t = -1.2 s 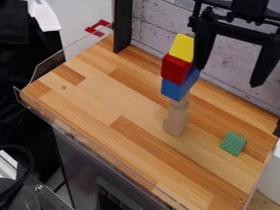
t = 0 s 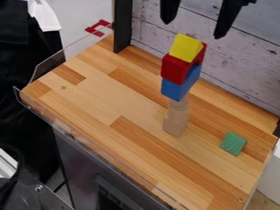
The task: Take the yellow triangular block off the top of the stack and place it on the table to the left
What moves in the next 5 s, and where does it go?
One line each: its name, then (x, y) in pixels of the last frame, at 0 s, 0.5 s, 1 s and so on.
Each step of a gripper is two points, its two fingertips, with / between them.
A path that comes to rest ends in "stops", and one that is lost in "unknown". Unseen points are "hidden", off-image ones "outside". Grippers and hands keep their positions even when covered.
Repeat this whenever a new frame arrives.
yellow triangular block: (186, 47) (186, 47) (186, 48) (186, 48) (186, 48) (164, 40) (127, 28) (93, 38) (96, 63) (99, 87) (100, 96)
black robot gripper: (166, 24)/(218, 39) (159, 31)/(210, 42) (160, 37)/(206, 46) (163, 43)/(203, 51) (166, 49)/(199, 55) (146, 44)/(177, 49) (110, 31)/(142, 36) (77, 44)/(106, 46) (82, 70)/(110, 68) (88, 96)/(113, 90) (90, 106)/(114, 98)

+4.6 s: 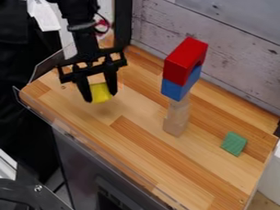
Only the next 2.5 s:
yellow triangular block: (100, 92) (100, 97) (100, 101) stops
black robot gripper: (89, 102)/(114, 95) (90, 106)/(114, 98) (92, 111)/(115, 102) (100, 91)/(129, 84) (112, 54)/(152, 51) (122, 24)/(171, 25)

